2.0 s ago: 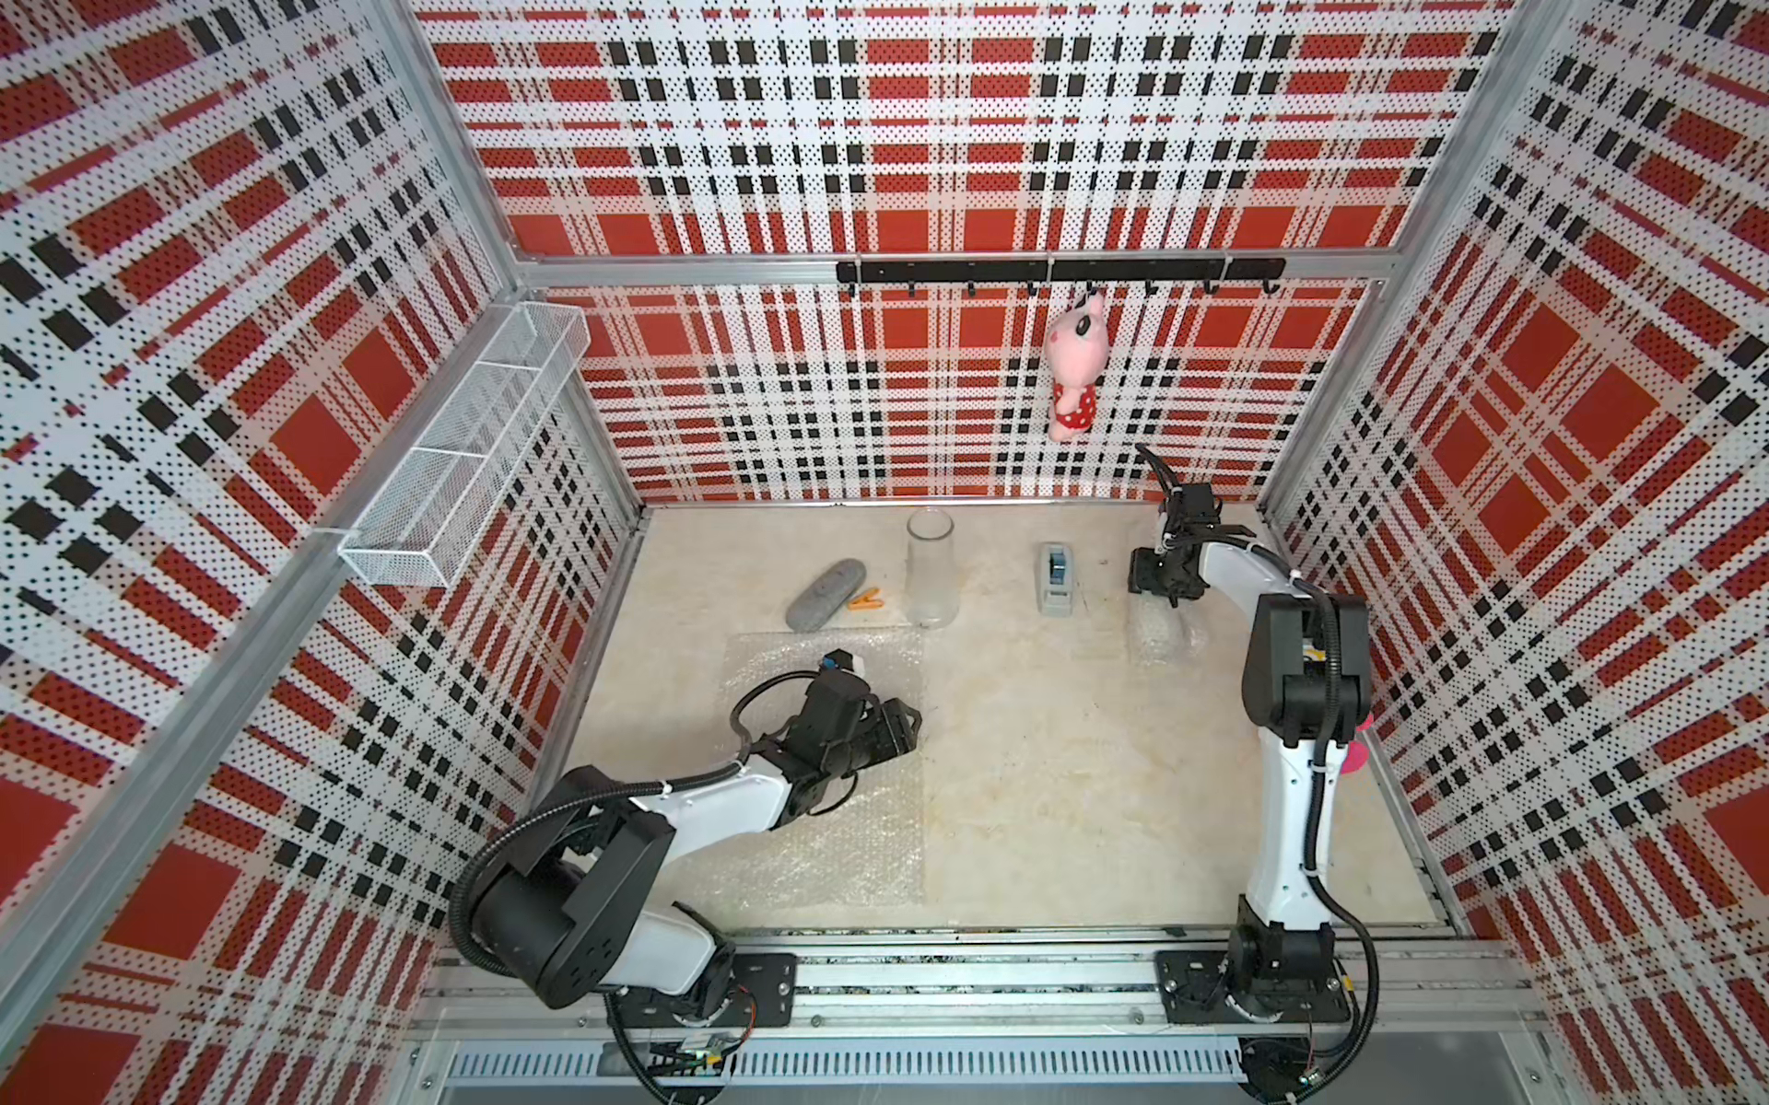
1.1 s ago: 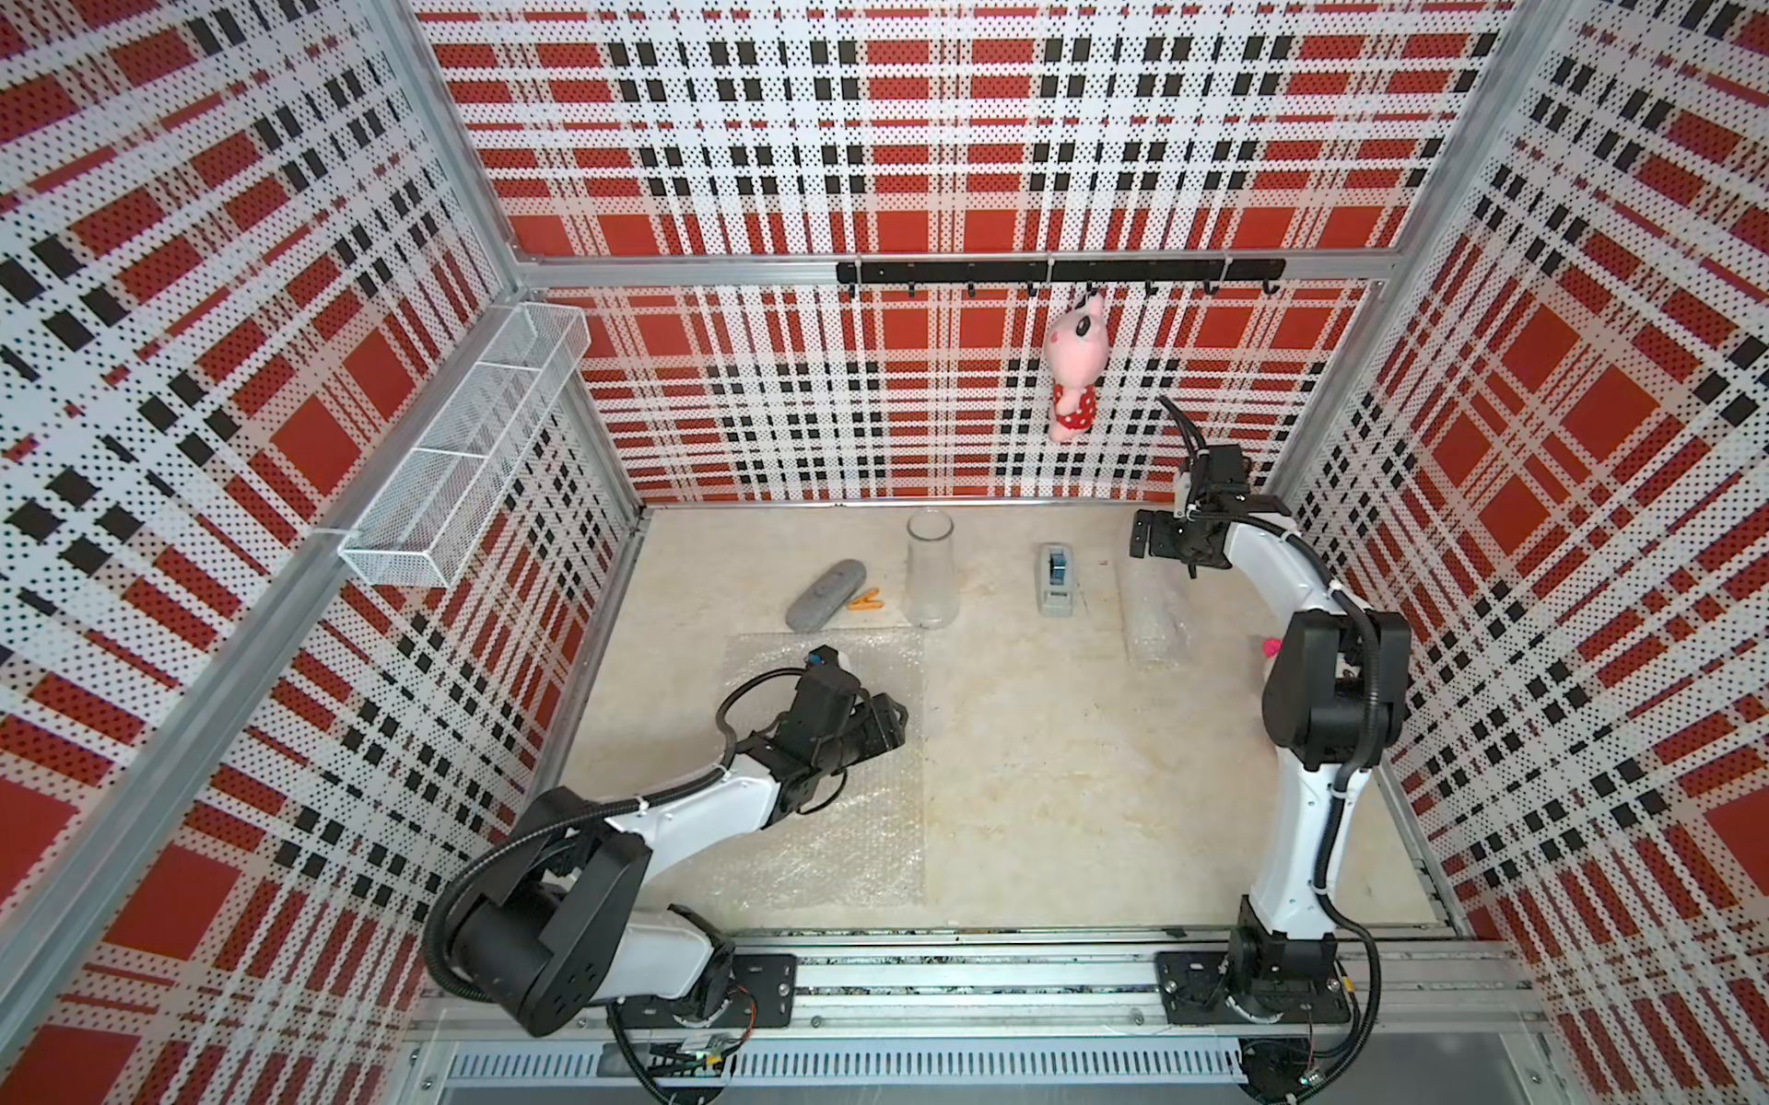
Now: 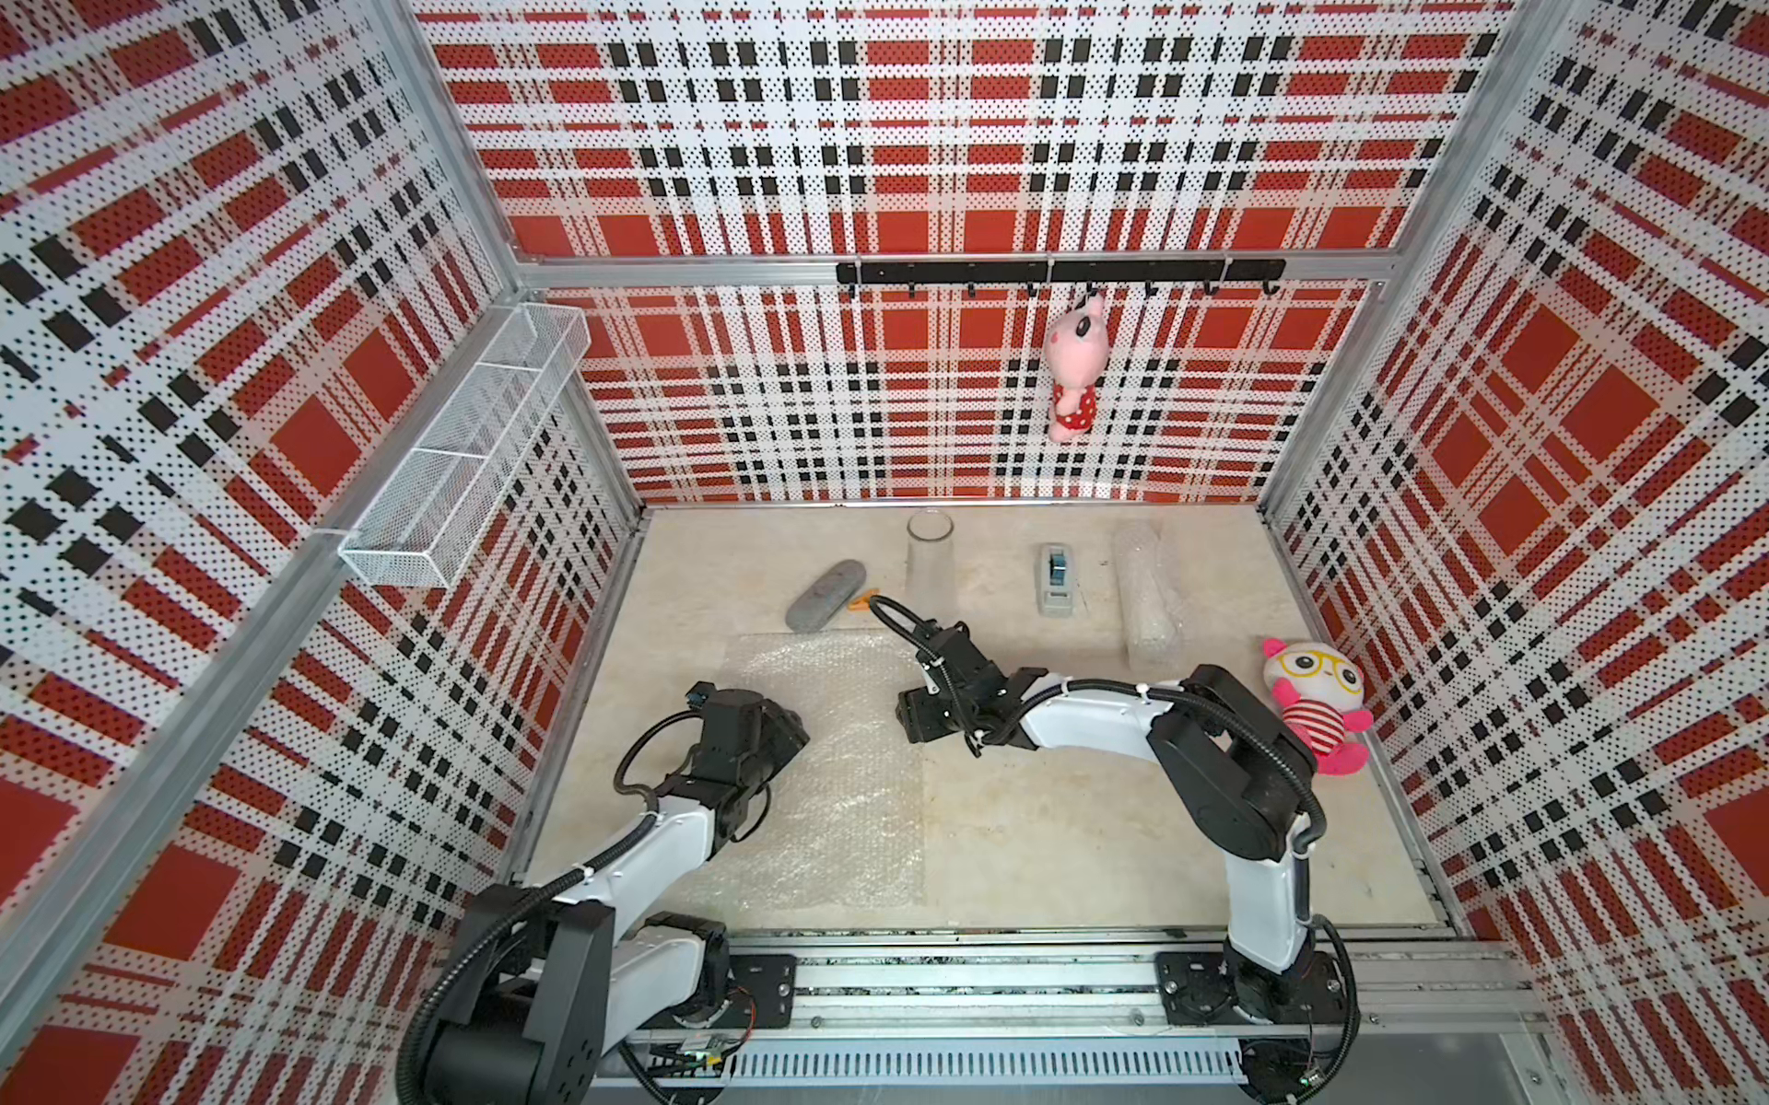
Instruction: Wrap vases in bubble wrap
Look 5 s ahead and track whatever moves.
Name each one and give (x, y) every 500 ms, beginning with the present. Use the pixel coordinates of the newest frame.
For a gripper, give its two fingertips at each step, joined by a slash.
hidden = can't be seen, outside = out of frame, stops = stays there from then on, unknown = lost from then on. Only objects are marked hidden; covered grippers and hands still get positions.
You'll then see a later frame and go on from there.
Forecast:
clear glass vase: (932, 569) (932, 569) (932, 569) (932, 569) (932, 569) (933, 569) (938, 569) (964, 565) (946, 666) (915, 706) (922, 729)
bubble wrap sheet: (810, 776) (838, 773) (920, 765) stops
robot's left gripper: (765, 748)/(797, 717) (768, 749)/(801, 717) (811, 741)/(846, 715) (794, 738)/(828, 710) (804, 748)/(839, 722) (807, 748)/(841, 723) (790, 751)/(824, 725) (791, 742)/(824, 716) (778, 741)/(810, 712) (764, 730)/(795, 700) (766, 731)/(798, 700)
robot's right gripper: (897, 714)/(937, 701) (930, 715)/(933, 714) (978, 721)/(1016, 709) (930, 606)/(993, 586) (899, 536)/(961, 515) (900, 544)/(961, 527) (924, 549)/(961, 542) (985, 511)/(1021, 532) (977, 641)/(992, 677) (952, 688)/(950, 727) (953, 712)/(954, 753)

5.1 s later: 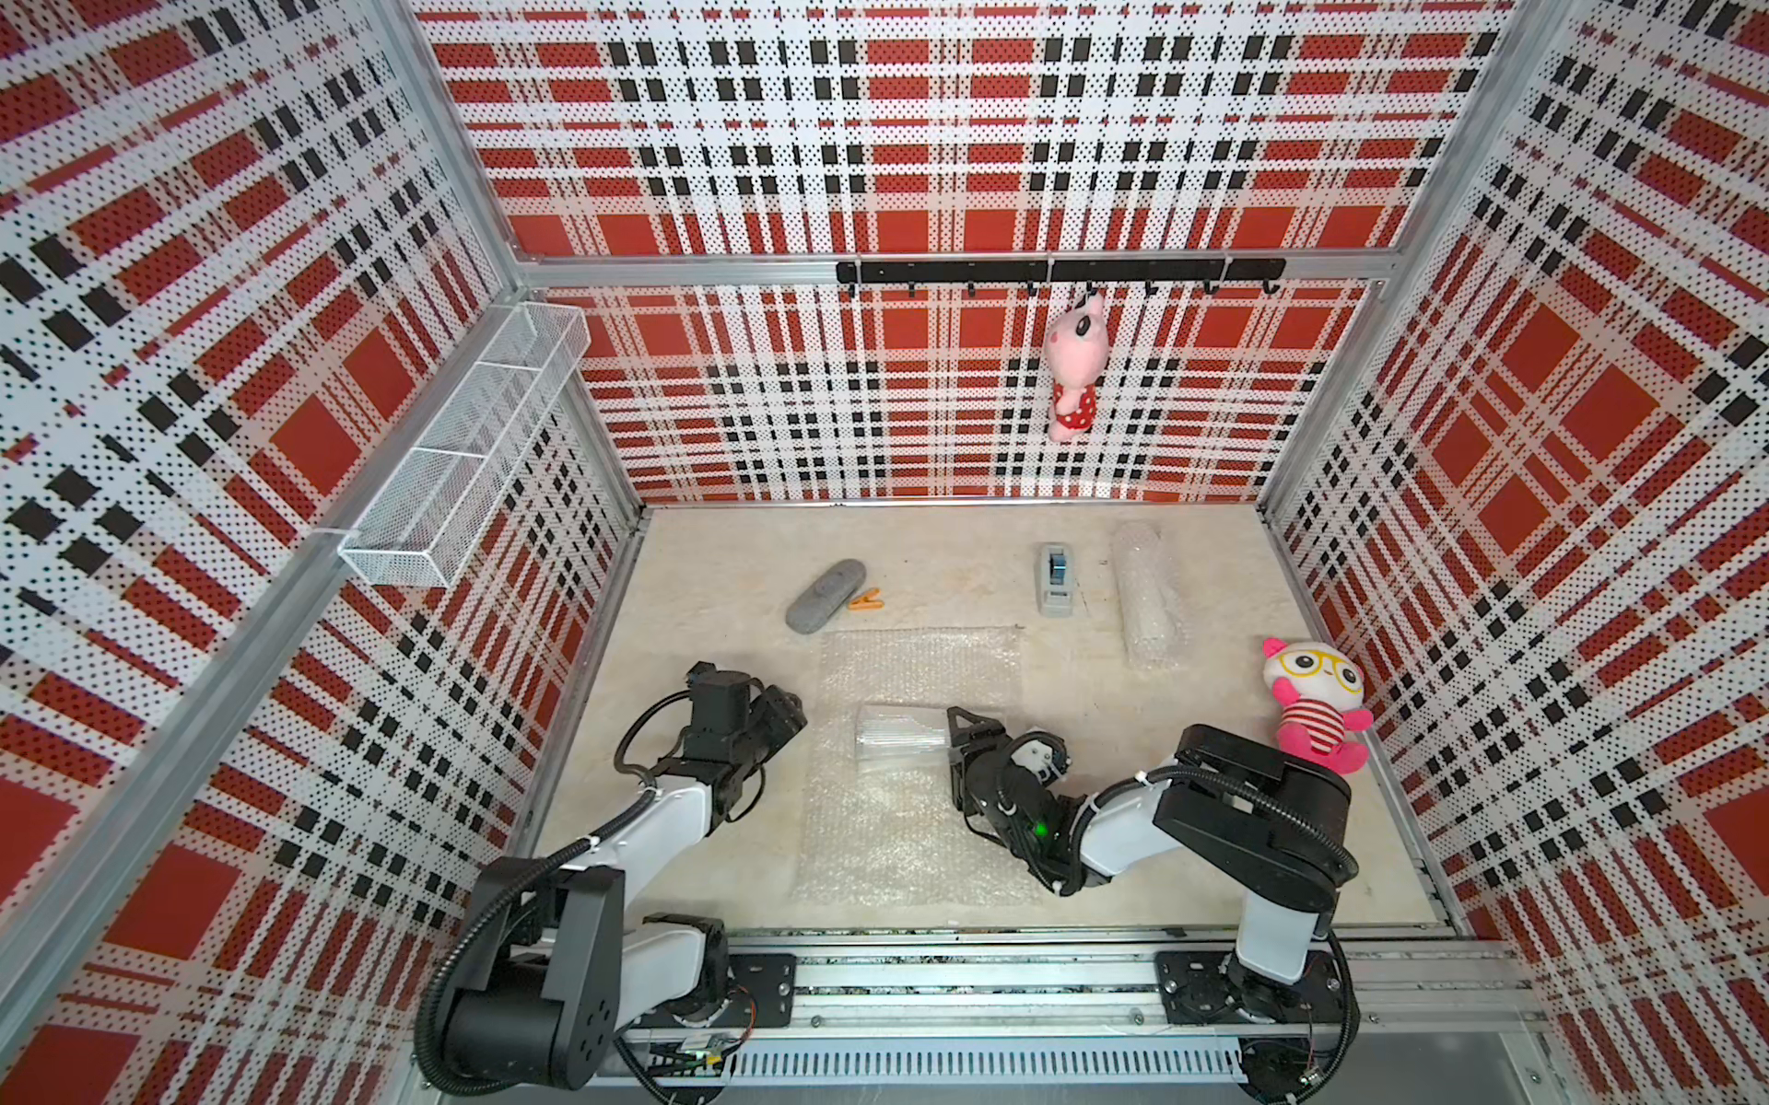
clear glass vase: (923, 732) (927, 721) (931, 704) (934, 704) (934, 699) (932, 685) (934, 685) (920, 694) (907, 751) stops
robot's left gripper: (766, 731)/(799, 700) (794, 696)/(831, 669) (795, 711)/(834, 687) (787, 758)/(823, 733) (804, 727)/(837, 703) (801, 693)/(830, 668) (754, 698)/(788, 668) (752, 729)/(787, 698) (762, 733)/(797, 702) (766, 736)/(801, 706) (748, 729)/(782, 697)
robot's right gripper: (953, 714)/(953, 754) (938, 719)/(947, 775) (958, 632)/(1013, 636) (915, 673)/(949, 635) (921, 738)/(949, 685) (928, 698)/(952, 654) (931, 703)/(954, 659) (904, 711)/(928, 661) (912, 781)/(932, 731) (910, 787)/(932, 738) (905, 752)/(947, 687)

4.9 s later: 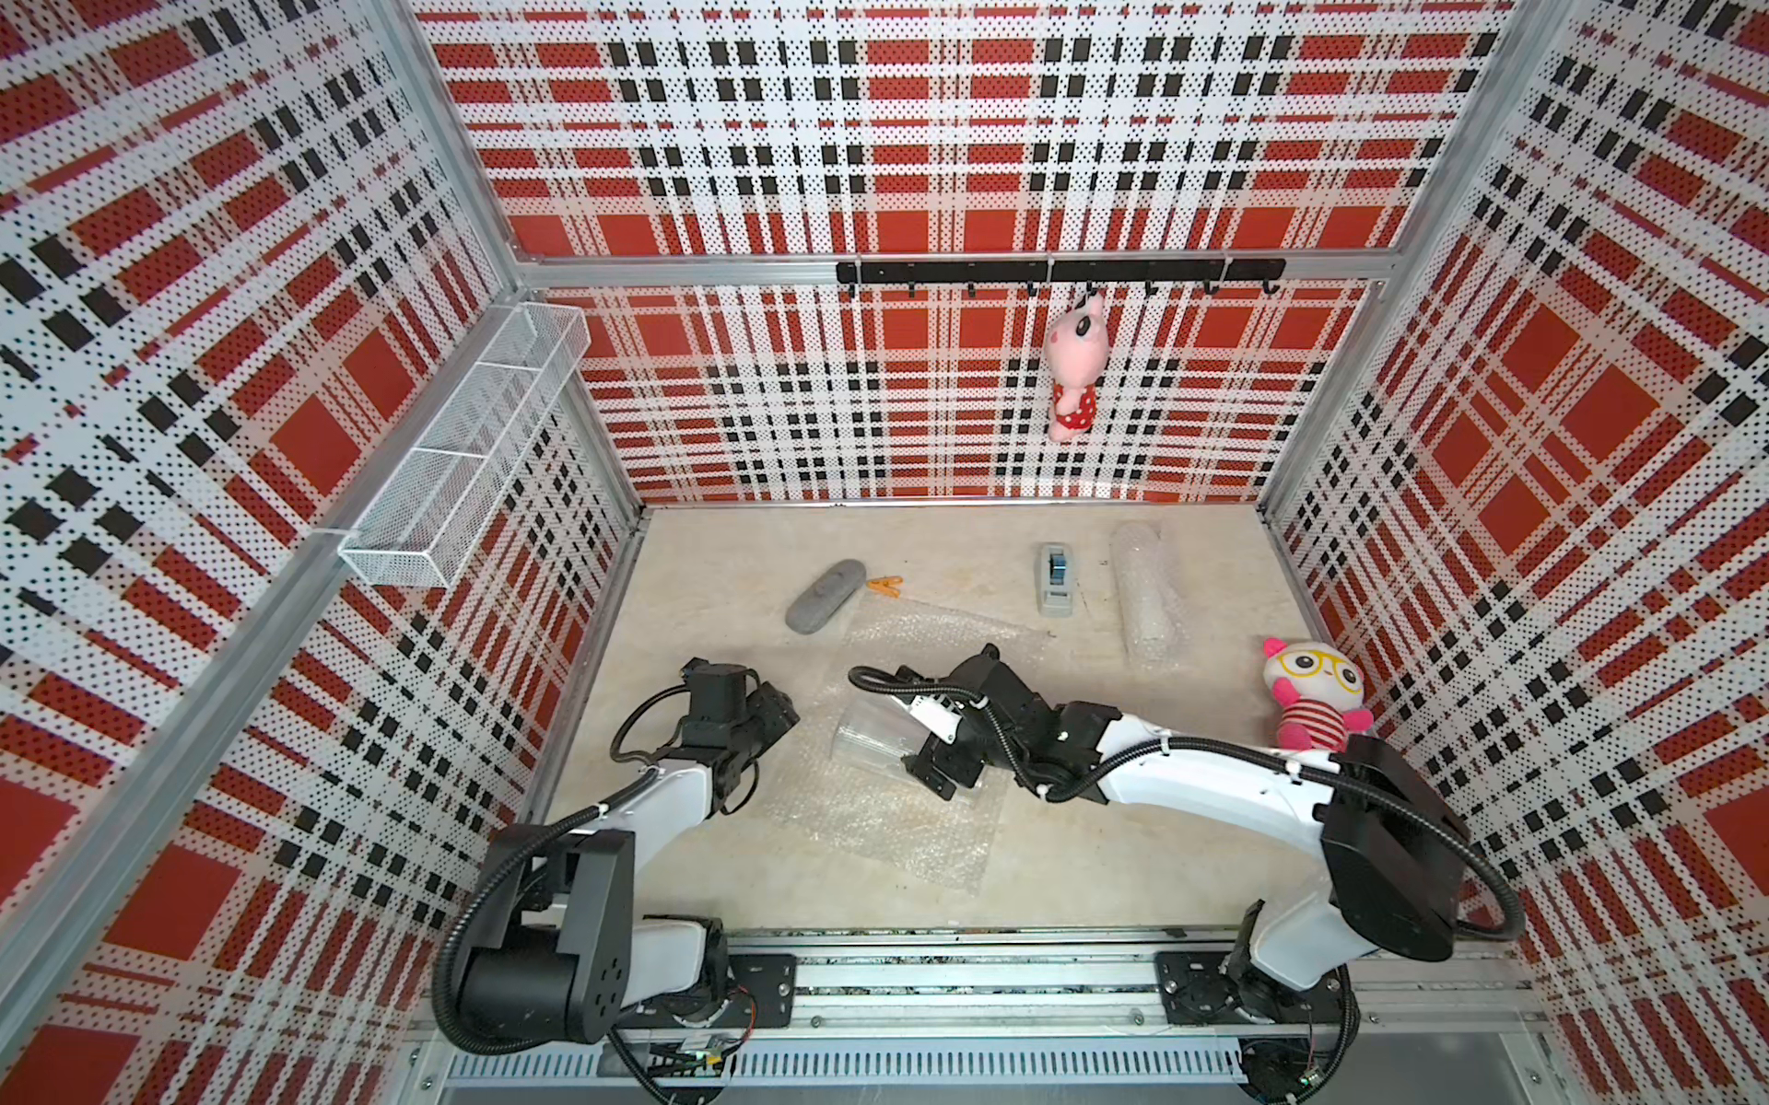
clear glass vase: (907, 751) (909, 752) (911, 754) (912, 753) (913, 745) (915, 724) (918, 708) stops
bubble wrap sheet: (907, 740) (915, 728) (924, 715) (929, 704) (931, 697) (930, 690) (925, 687) (929, 691) (933, 695) (934, 696) (934, 680)
robot's left gripper: (753, 730)/(788, 699) (735, 728)/(768, 694) (736, 735)/(770, 701) (738, 738)/(771, 704) (741, 738)/(774, 705) (750, 739)/(785, 708) (771, 720)/(825, 686) (832, 689)/(892, 666) (843, 680)/(897, 661) stops
robot's right gripper: (905, 761)/(943, 693) (861, 846)/(879, 803) (877, 864)/(892, 824) (892, 824)/(893, 821) (893, 775)/(895, 771) (914, 726)/(916, 723) (923, 706)/(925, 703) (923, 691)/(926, 688) (927, 685)/(929, 683) (951, 705)/(982, 674) (926, 750)/(960, 701)

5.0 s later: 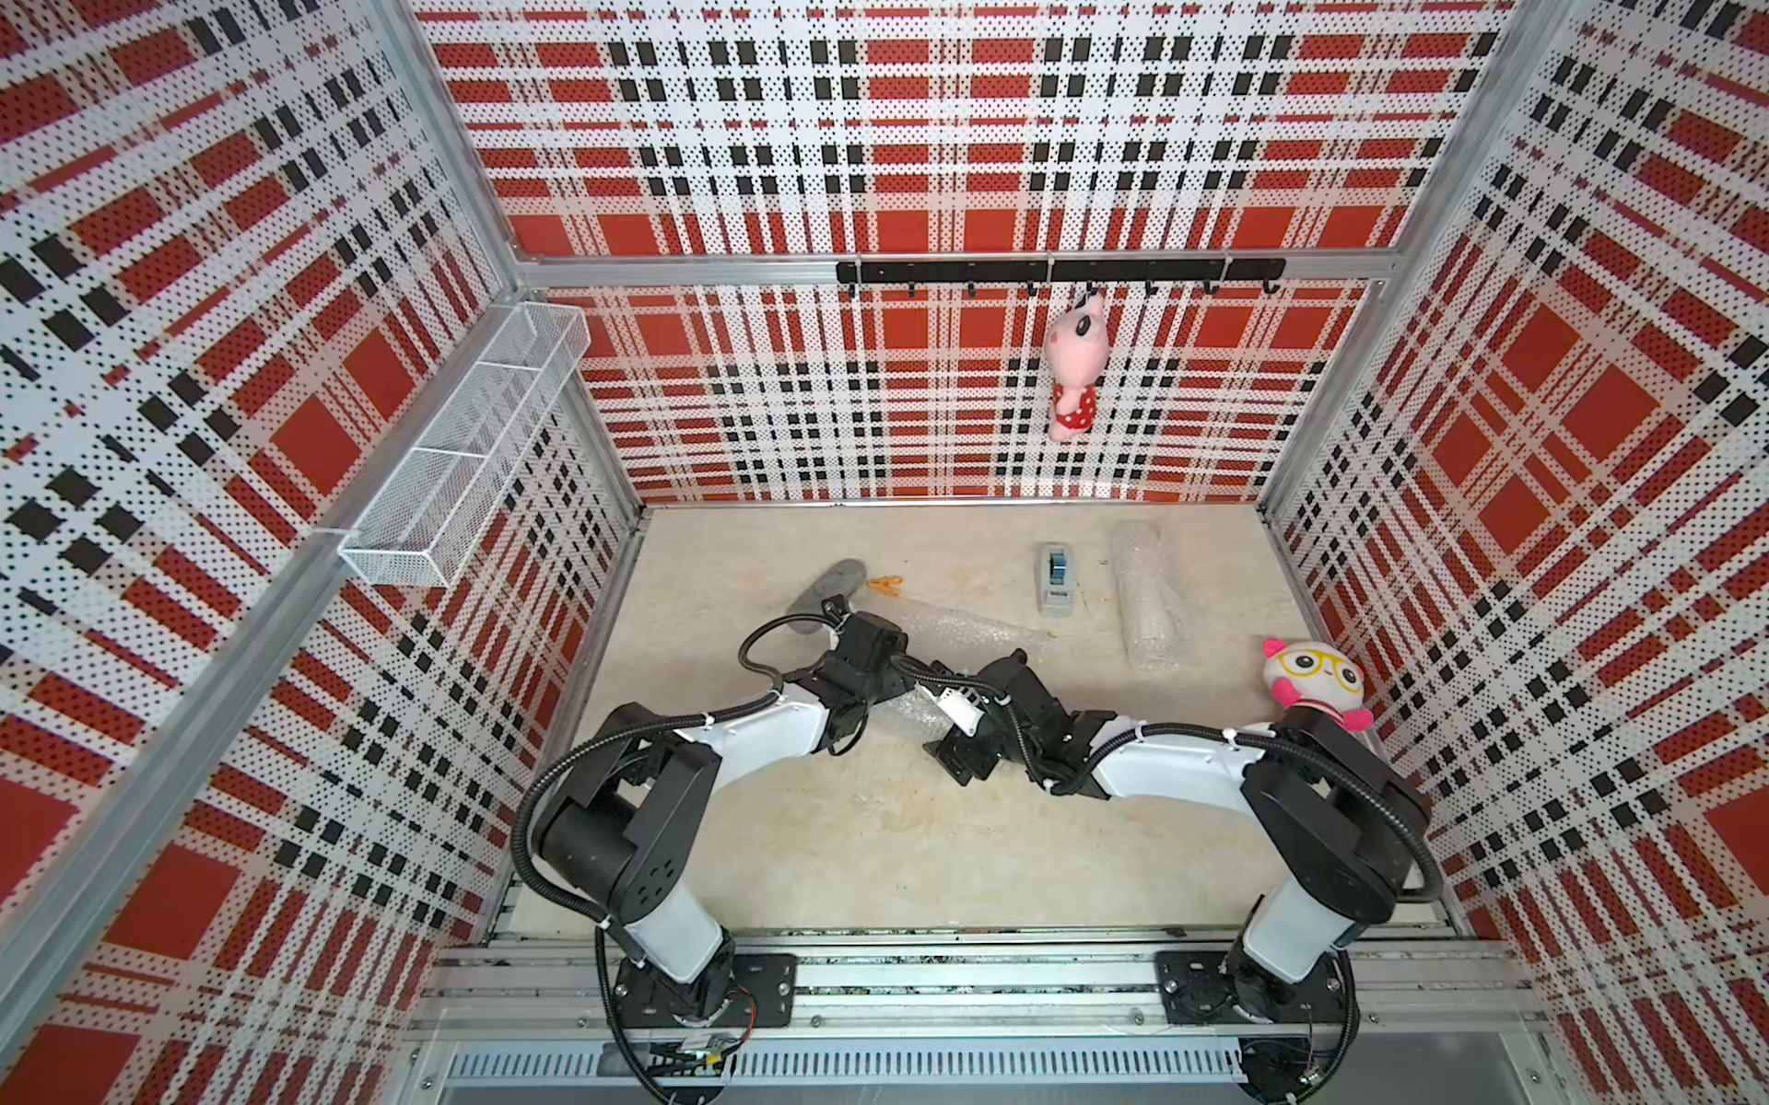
robot's left gripper: (848, 678)/(899, 659) (842, 677)/(893, 659) (770, 676)/(826, 643) (817, 740)/(865, 709) (850, 732)/(887, 700) (877, 722)/(906, 693) (876, 719)/(904, 691) (877, 706)/(902, 681) (880, 699)/(901, 678) (876, 715)/(915, 681) (902, 713)/(930, 686)
robot's right gripper: (926, 750)/(960, 701) (925, 749)/(953, 705) (914, 750)/(941, 707) (902, 745)/(932, 723) (908, 741)/(933, 733) (908, 738)/(932, 734) (915, 745)/(952, 732) (919, 770)/(972, 734) (908, 749)/(953, 716) (916, 751)/(950, 732) (909, 751)/(931, 753)

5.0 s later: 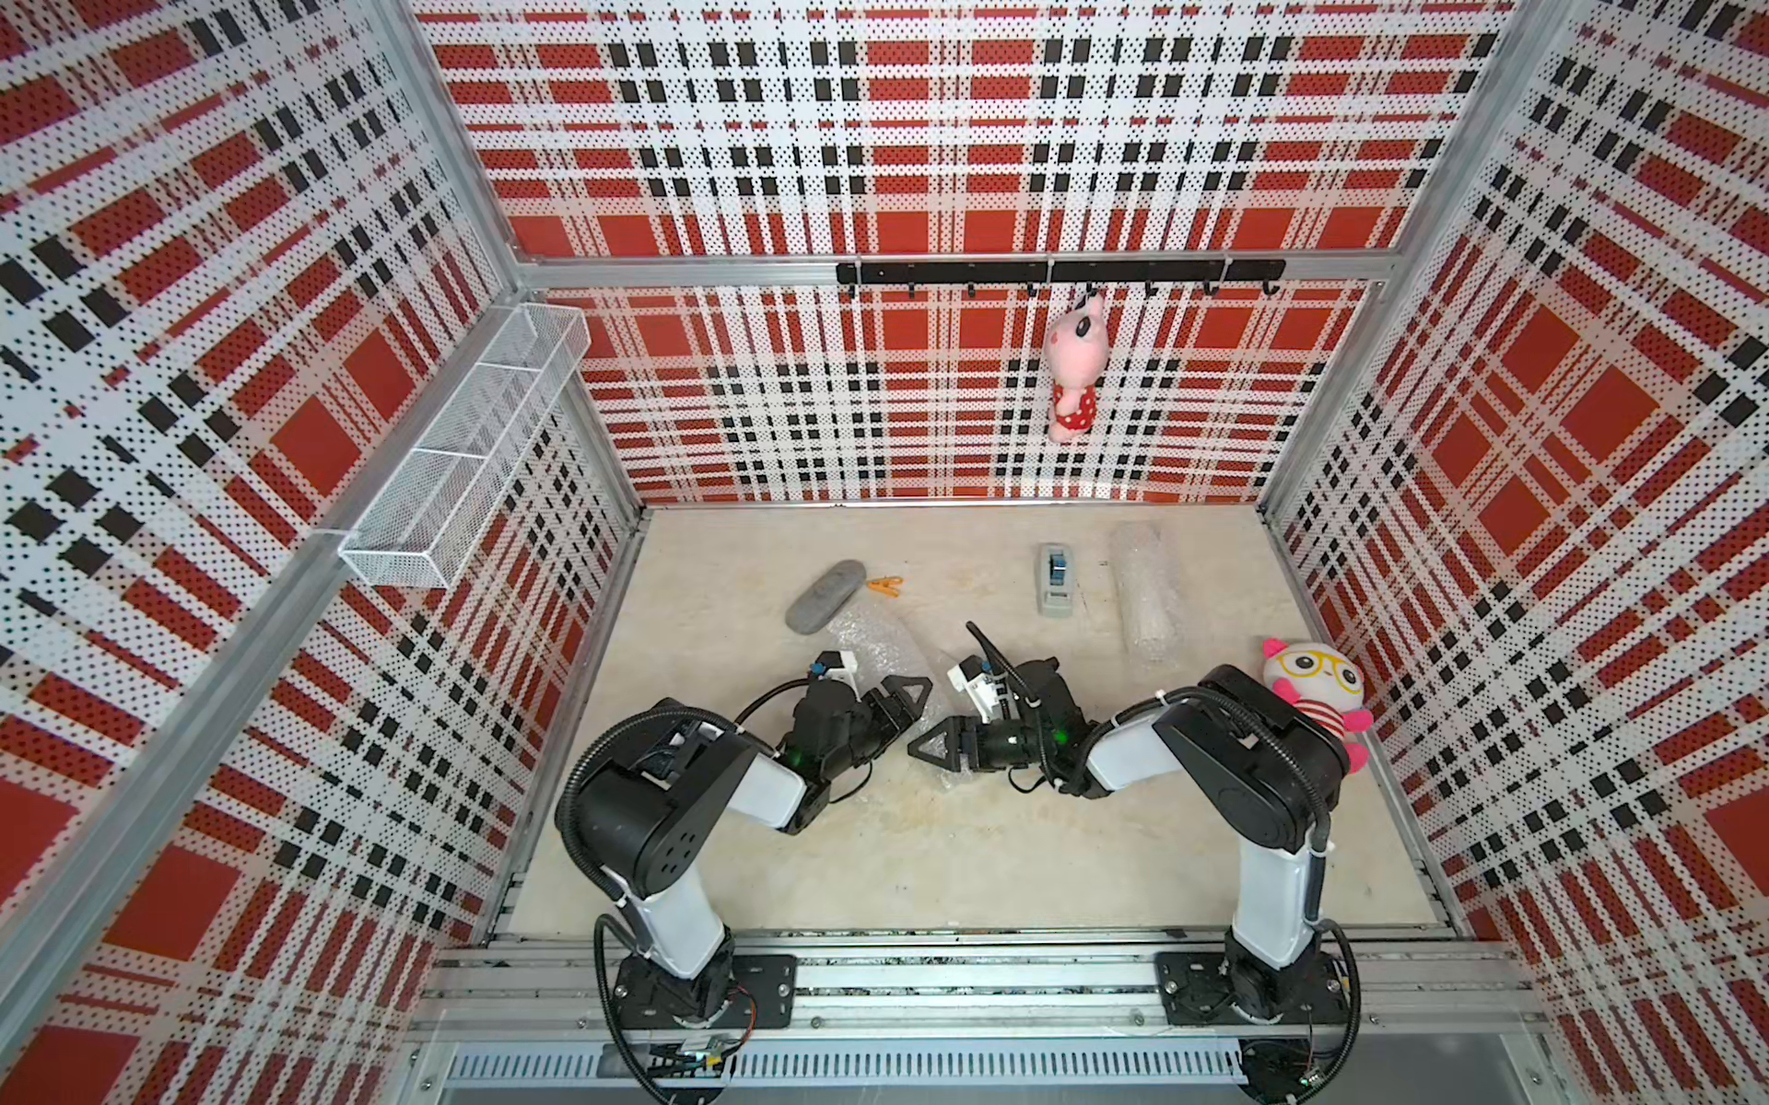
clear glass vase: (920, 704) (925, 709) (926, 710) (935, 709) (946, 707) (941, 710) (926, 728) (917, 741) stops
bubble wrap sheet: (912, 693) (919, 700) (920, 702) (931, 702) (942, 701) (937, 701) (919, 720) (908, 730) stops
robot's left gripper: (902, 713)/(930, 686) (899, 723)/(927, 697) (900, 723)/(927, 698) (922, 725)/(951, 701) (934, 724)/(965, 703) (931, 726)/(962, 704) (916, 749)/(949, 718) (914, 767)/(935, 728) stops
robot's right gripper: (909, 751)/(931, 753) (967, 701)/(1017, 690) (960, 716)/(987, 714) (982, 731)/(984, 731) (959, 744)/(970, 741) (954, 745)/(961, 742) (941, 751)/(944, 748) (918, 766)/(926, 755) (913, 773)/(920, 760) (934, 751)/(949, 734) (986, 725)/(1002, 719)

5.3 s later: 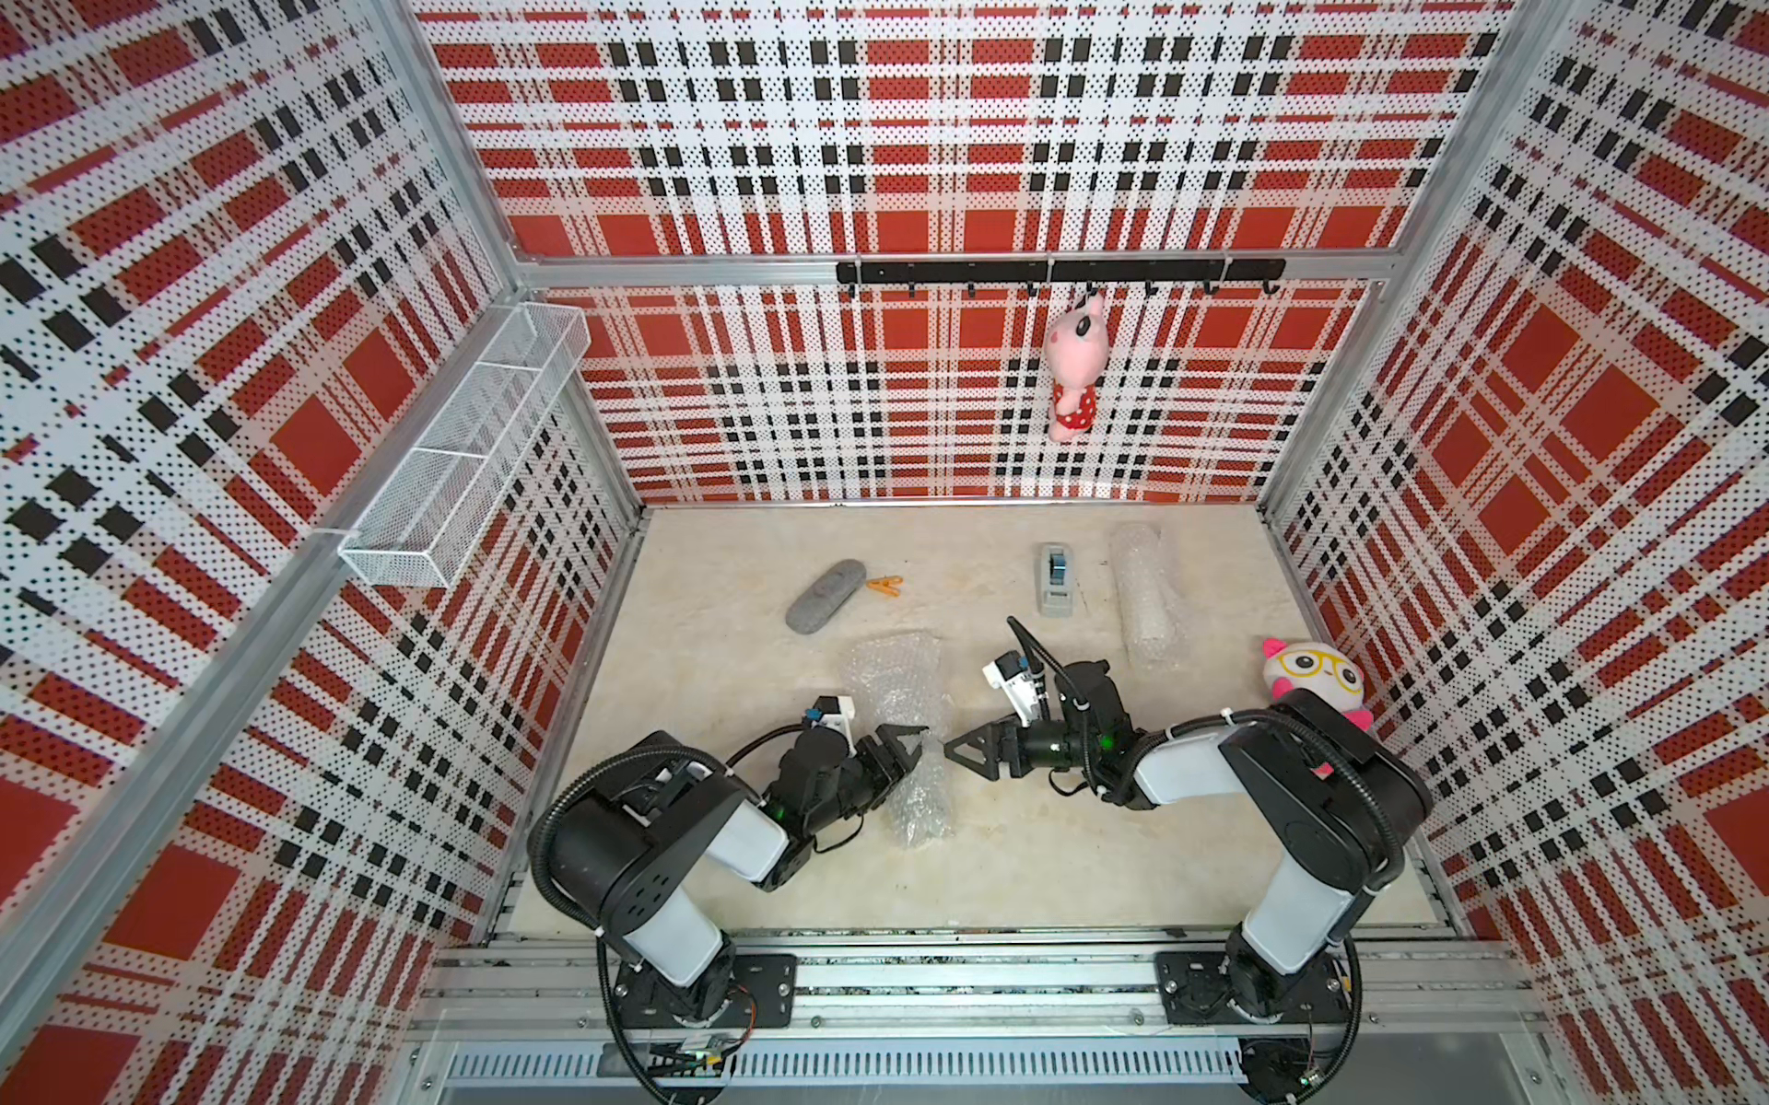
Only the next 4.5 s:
robot's right gripper: (946, 749)/(969, 740) (926, 761)/(950, 748) (921, 756)/(945, 743) (922, 761)/(942, 752) (927, 753)/(946, 752) (934, 752)/(961, 749) (926, 741)/(952, 737) (919, 732)/(943, 728) (924, 739)/(947, 737) (948, 712)/(978, 706)

